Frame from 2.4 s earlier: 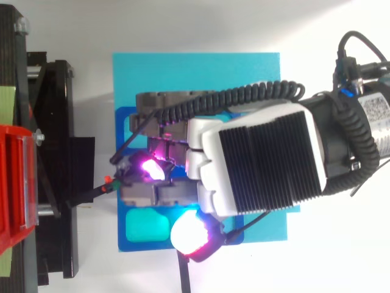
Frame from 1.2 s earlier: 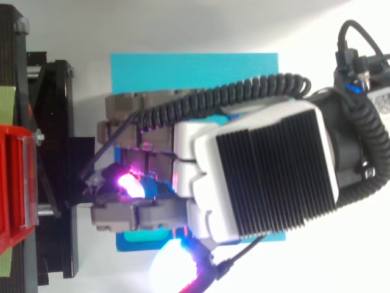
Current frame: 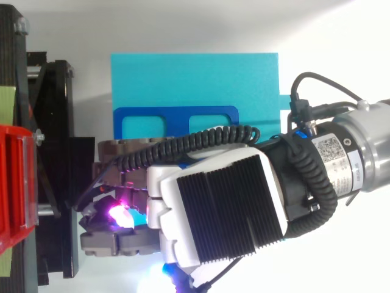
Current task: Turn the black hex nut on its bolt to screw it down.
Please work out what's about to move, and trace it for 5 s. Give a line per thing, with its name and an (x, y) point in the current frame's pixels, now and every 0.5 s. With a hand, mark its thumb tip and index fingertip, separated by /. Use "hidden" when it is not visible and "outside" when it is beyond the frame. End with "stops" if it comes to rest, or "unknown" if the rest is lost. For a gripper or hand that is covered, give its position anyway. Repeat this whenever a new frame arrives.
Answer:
five-fingered robot hand: (155, 288)/(122, 225) (165, 282)/(132, 220) (172, 274)/(139, 214) (177, 265)/(144, 206) (181, 249)/(147, 191) (187, 222)/(147, 168) (186, 219)/(145, 163) (179, 250)/(138, 191) (175, 267)/(139, 209) (178, 264)/(144, 207) (181, 256)/(147, 199)

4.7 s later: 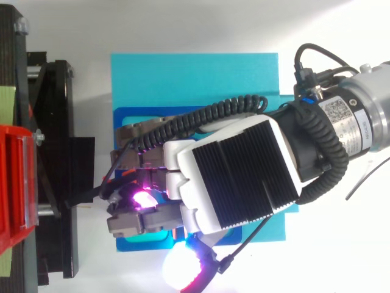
five-fingered robot hand: (179, 263)/(146, 206) (183, 251)/(148, 195) (188, 222)/(145, 171) (188, 218)/(146, 164) (176, 250)/(131, 192) (173, 271)/(131, 219) (181, 264)/(143, 224) (179, 250)/(142, 209) (179, 237)/(142, 197) (181, 230)/(143, 192) (183, 227)/(143, 189)

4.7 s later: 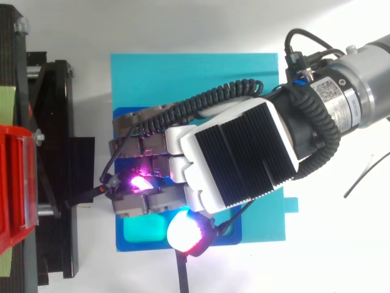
five-fingered robot hand: (182, 230)/(143, 191) (184, 226)/(143, 187) (189, 232)/(138, 189) (194, 238)/(133, 190) (196, 241)/(129, 192) (191, 233)/(129, 192) (190, 230)/(132, 193) (194, 237)/(139, 199) (197, 237)/(144, 201) (199, 232)/(145, 200) (196, 219)/(143, 191)

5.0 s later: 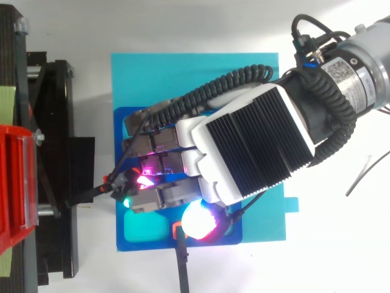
five-fingered robot hand: (196, 219)/(143, 191) (196, 216)/(142, 189) (197, 214)/(141, 187) (197, 213)/(141, 186) (201, 219)/(140, 188) (224, 222)/(159, 186) (257, 224)/(186, 182) (330, 219)/(250, 168) (363, 206)/(283, 164) (369, 188)/(295, 167) (372, 170)/(299, 168)

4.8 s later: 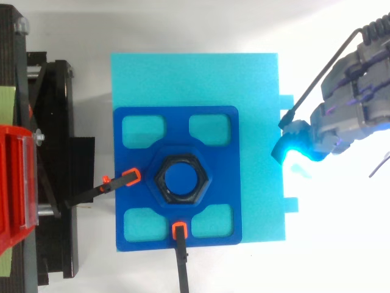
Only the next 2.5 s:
five-fingered robot hand: (373, 177)/(303, 169) (370, 158)/(293, 168) (368, 140)/(282, 166) (366, 125)/(275, 165) (366, 125)/(276, 166) (366, 125)/(278, 167)

